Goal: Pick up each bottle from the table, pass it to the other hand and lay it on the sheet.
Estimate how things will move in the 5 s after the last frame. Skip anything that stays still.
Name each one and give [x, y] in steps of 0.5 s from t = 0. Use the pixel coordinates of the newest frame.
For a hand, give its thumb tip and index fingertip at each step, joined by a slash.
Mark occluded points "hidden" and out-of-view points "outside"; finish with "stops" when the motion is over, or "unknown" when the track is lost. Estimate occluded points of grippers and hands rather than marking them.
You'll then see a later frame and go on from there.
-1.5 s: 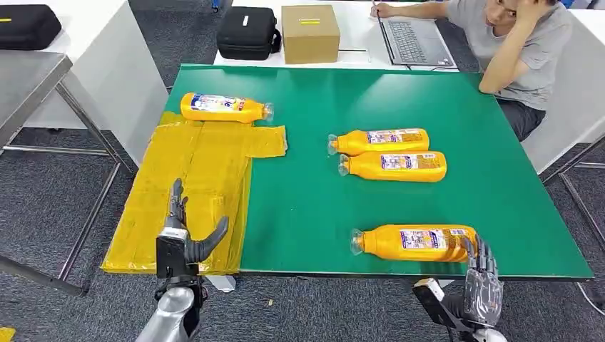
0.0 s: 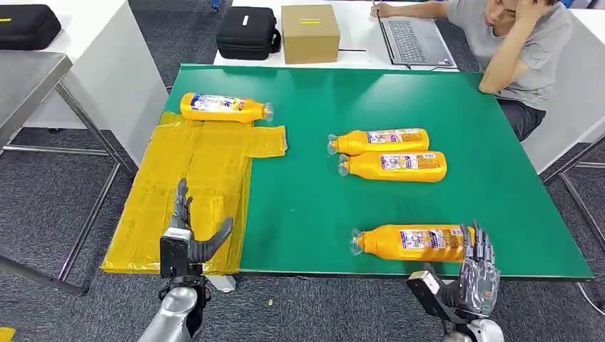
orange juice bottle: [415, 243] [415, 242] [414, 238] [413, 232] [412, 230] [411, 228] [409, 227] [417, 225] [427, 224] [434, 223] [437, 213]
left robot hand: [231, 219]/[183, 178] [234, 216]/[188, 175] [239, 210]/[195, 169] [241, 208]/[197, 167] [242, 207]/[197, 167] [243, 208]/[198, 168] [244, 209]/[201, 168] [248, 208]/[205, 165] [253, 205]/[211, 162] stops
right robot hand: [427, 265]/[463, 225] [425, 263]/[458, 222] [421, 258]/[449, 214] [419, 253]/[446, 208] [418, 252]/[443, 207] [416, 251]/[436, 203] [414, 248]/[426, 197] [420, 243]/[428, 201] [432, 240]/[439, 207] [443, 239]/[449, 208] [442, 236]/[458, 204]
human hand on the right: [546, 4]/[531, 0] [546, 4]/[531, 0] [546, 4]/[531, 0] [546, 4]/[530, 0] [543, 5]/[528, 0] [539, 6]/[525, 0] [535, 8]/[524, 0] [539, 11]/[530, 0] [543, 12]/[533, 0] stops

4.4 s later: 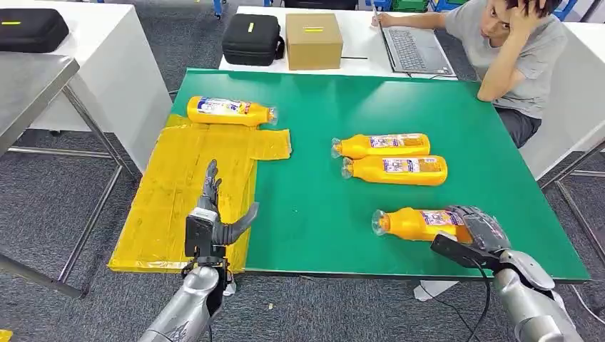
orange juice bottle: [432, 225] [440, 215] [425, 204] [394, 196] [360, 188] [344, 185] [342, 185] [336, 185] [325, 187] [314, 188] [307, 181]
left robot hand: [256, 203]/[215, 160] [255, 203]/[212, 161] [255, 201]/[212, 159] [259, 202]/[219, 160] [265, 204]/[227, 162] [279, 213]/[244, 167] [291, 220]/[260, 171] [296, 221]/[268, 171] [299, 222]/[271, 172] [305, 223]/[277, 174] [312, 224]/[282, 175]
right robot hand: [441, 239]/[446, 208] [447, 238]/[460, 206] [424, 230]/[447, 197] [394, 222]/[421, 185] [361, 214]/[392, 173] [342, 211]/[374, 169] [339, 210]/[370, 170] [333, 210]/[363, 171] [325, 213]/[353, 174] [316, 214]/[342, 175] [311, 207]/[334, 169]

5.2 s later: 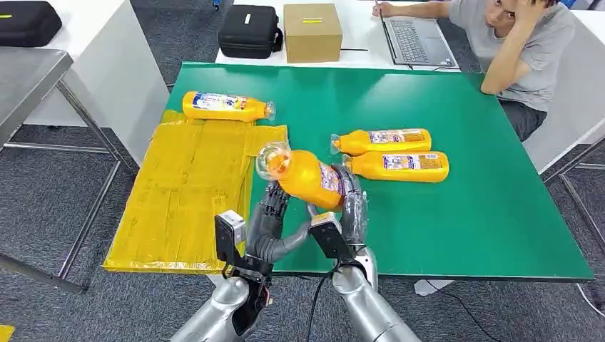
orange juice bottle: [305, 178] [286, 187] [284, 189] [281, 190] [276, 188] [272, 186] [262, 183] [224, 175] [190, 175] [193, 186] [218, 203]
left robot hand: [312, 222]/[281, 173] [305, 221]/[271, 168] [310, 212]/[275, 159] [312, 203]/[278, 152] [305, 199]/[275, 154] [298, 194]/[272, 155] [284, 192]/[263, 154] [241, 196]/[230, 147] [210, 197]/[203, 149] [212, 208]/[212, 165] [232, 227]/[242, 189]
right robot hand: [310, 204]/[333, 165] [295, 214]/[316, 170] [294, 216]/[313, 173] [294, 219]/[311, 176] [294, 224]/[316, 180] [294, 230]/[322, 183] [293, 235]/[326, 186] [293, 236]/[327, 189] [296, 237]/[331, 191] [298, 235]/[335, 190] [299, 231]/[338, 188]

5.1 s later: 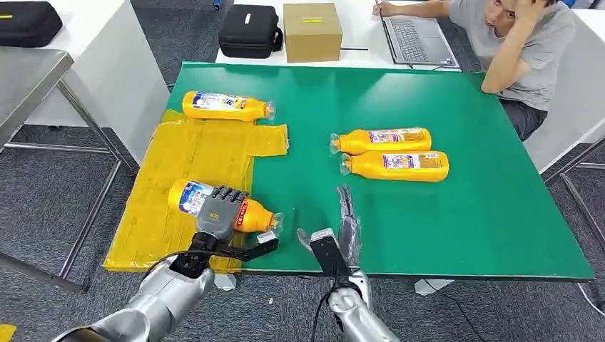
left robot hand: [236, 231]/[248, 194] [236, 229]/[247, 192] [233, 228]/[241, 191] [231, 228]/[239, 191] [233, 228]/[239, 189] [243, 227]/[239, 182] [256, 224]/[248, 175] [268, 218]/[256, 171] [285, 228]/[276, 182] [291, 237]/[283, 186] [281, 229]/[262, 174]
right robot hand: [300, 231]/[338, 187] [298, 229]/[336, 185] [296, 228]/[334, 185] [294, 229]/[332, 185] [294, 230]/[332, 185] [294, 231]/[330, 185] [293, 231]/[328, 186] [295, 231]/[330, 185] [297, 231]/[331, 185] [317, 228]/[361, 186] [351, 228]/[409, 195]
human hand on the left: [379, 11]/[372, 13] [378, 12]/[372, 14] [377, 12]/[371, 13] [377, 11]/[371, 13] [377, 11]/[371, 13] [377, 11]/[371, 13] [378, 10]/[372, 12] [378, 10]/[372, 12] [378, 10]/[372, 12] [394, 7]/[388, 6] [450, 27]/[444, 33]
human hand on the right: [546, 5]/[534, 0] [542, 6]/[530, 0] [540, 6]/[528, 0] [540, 6]/[527, 0] [540, 6]/[528, 0] [541, 5]/[529, 0] [544, 4]/[530, 0] [544, 4]/[530, 0] [544, 4]/[530, 0] [505, 57]/[496, 63] [475, 123]/[466, 130]

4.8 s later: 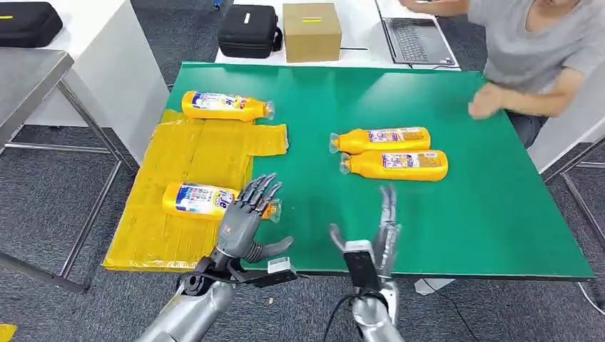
orange juice bottle: [219, 203] [219, 203] [219, 203] [220, 175] [224, 129] stops
orange juice bottle: [394, 165] [395, 181] [405, 219] [410, 238] stops
left robot hand: [292, 239]/[282, 183] [275, 225]/[254, 173] [264, 215]/[231, 166] [250, 205]/[205, 160] [233, 195]/[181, 155] [219, 190]/[161, 154] [221, 191]/[160, 157] [232, 198]/[183, 161] [246, 206]/[215, 162] [234, 212]/[233, 168] [246, 219]/[248, 174]
right robot hand: [333, 226]/[383, 187] [356, 227]/[420, 193] [354, 226]/[424, 195] [336, 235]/[399, 198] [312, 251]/[360, 201] [309, 251]/[357, 202] [325, 241]/[380, 198] [337, 236]/[395, 197] [339, 238]/[399, 200] [340, 240]/[392, 199] [355, 248]/[380, 207]
human hand on the left: [406, 5]/[400, 2] [460, 70]/[449, 73] [350, 167]/[338, 158] [292, 185]/[281, 172] [327, 138]/[316, 132] [440, 63]/[427, 61] [418, 14]/[409, 13] [387, 8]/[381, 9] [376, 9]/[370, 11] stops
human hand on the right: [475, 97]/[470, 111] [452, 157]/[443, 164] [440, 203]/[445, 231] [450, 215]/[466, 248] [462, 211]/[479, 225] [480, 149]/[488, 159] [483, 114]/[488, 128] outside outside [537, 6]/[524, 0] [544, 10]/[535, 0]

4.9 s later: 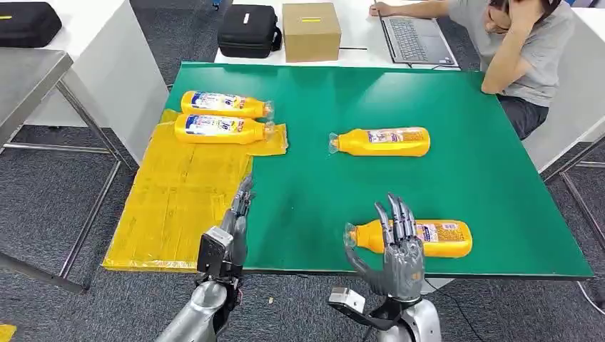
orange juice bottle: [410, 238] [410, 238] [410, 238] [410, 238] [410, 238] [410, 238] [410, 238] [410, 237] [407, 232] [404, 228] [402, 224]
left robot hand: [242, 217]/[251, 175] [259, 226]/[235, 172] [265, 227]/[228, 171] [265, 227]/[227, 170] [266, 229]/[229, 172] [266, 231]/[231, 173] [267, 231]/[232, 174] [267, 231]/[232, 174] [266, 228]/[230, 173] [265, 225]/[228, 171] [266, 223]/[229, 169]
right robot hand: [347, 242]/[377, 202] [385, 266]/[391, 221] [406, 270]/[410, 224] [409, 269]/[410, 222] [418, 267]/[420, 219] [427, 264]/[430, 217] [432, 262]/[436, 214] [435, 259]/[439, 211] [431, 253]/[435, 207] [427, 247]/[431, 204] [426, 243]/[430, 203]

